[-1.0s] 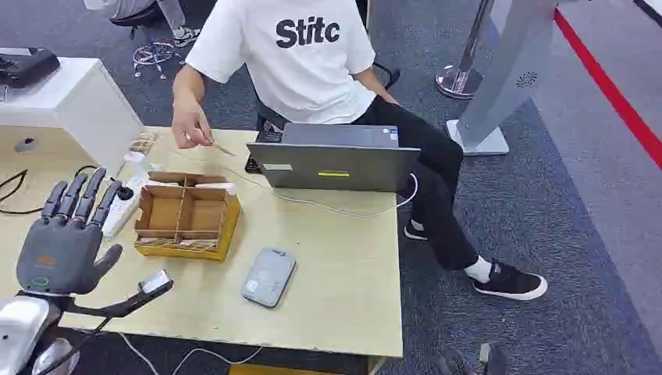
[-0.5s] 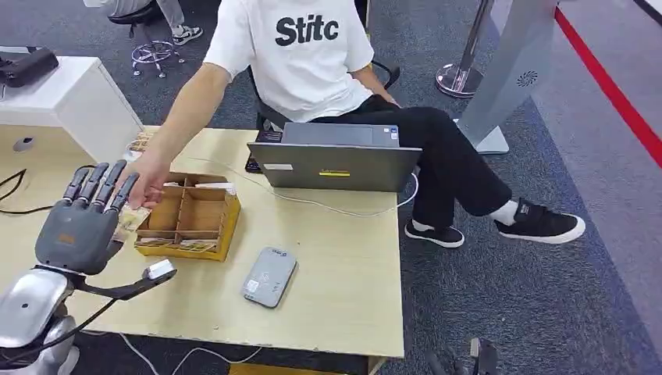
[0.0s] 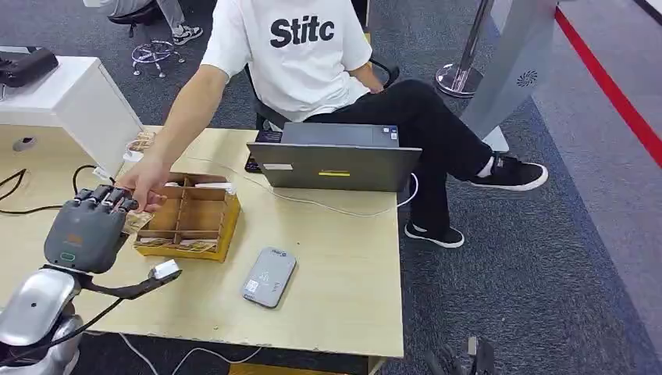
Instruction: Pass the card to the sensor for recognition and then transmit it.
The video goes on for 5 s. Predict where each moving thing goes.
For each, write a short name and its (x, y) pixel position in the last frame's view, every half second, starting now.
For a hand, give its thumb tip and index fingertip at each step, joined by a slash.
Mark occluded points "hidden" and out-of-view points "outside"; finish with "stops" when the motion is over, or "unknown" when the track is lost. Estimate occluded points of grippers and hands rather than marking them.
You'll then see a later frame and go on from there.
pale printed card: (134, 221) (164, 221) (232, 248) (236, 263) (163, 233) (89, 202) (121, 288) (119, 327) (234, 355) (242, 347) (242, 347)
left robot hand: (126, 224)/(133, 204) (158, 226)/(163, 214) (228, 251)/(233, 239) (231, 267)/(238, 253) (153, 241)/(158, 225) (74, 214)/(79, 197) (74, 235)/(62, 212) (123, 256)/(85, 184) (176, 257)/(146, 195) (176, 255)/(147, 193) (201, 267)/(179, 201)
right robot hand: (432, 352)/(447, 348) (429, 349)/(444, 344) (417, 345)/(434, 338) (408, 344)/(424, 335) stops
human hand on the left: (139, 209)/(148, 210) (171, 179)/(175, 182) (237, 140)/(231, 144) (223, 148)/(221, 154) (167, 166)/(172, 174) (112, 184)/(123, 195) (76, 179)/(74, 190) (55, 208)/(62, 216) (86, 271)/(83, 281) (148, 134)/(138, 137) (146, 137)/(138, 140)

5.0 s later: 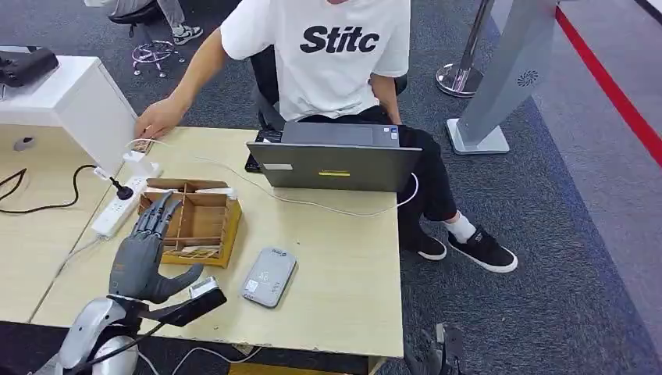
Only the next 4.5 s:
brown printed card: (143, 142) (147, 109) (210, 120) (208, 171) (208, 172) (207, 174) (205, 174) (205, 175) (203, 171) (187, 184)
gold printed card: (199, 252) (199, 252) (199, 252) (199, 252) (199, 252) (199, 252) (197, 253) (194, 255) (181, 225) (174, 208)
left robot hand: (201, 267)/(179, 201) (190, 285)/(193, 227) (166, 280)/(175, 224) (162, 264)/(171, 207) (178, 260)/(188, 204) (190, 264)/(202, 208) (193, 263)/(203, 222) (191, 256)/(197, 238) (174, 229)/(178, 217) (163, 214)/(168, 201)
human hand on the left: (146, 137)/(138, 140) (150, 106)/(145, 105) (199, 120)/(209, 128) (199, 172)/(186, 190) (199, 173)/(186, 189) (200, 174)/(186, 189) (199, 176)/(185, 191) (198, 177)/(184, 192) (196, 172)/(181, 191) (182, 183)/(169, 190)

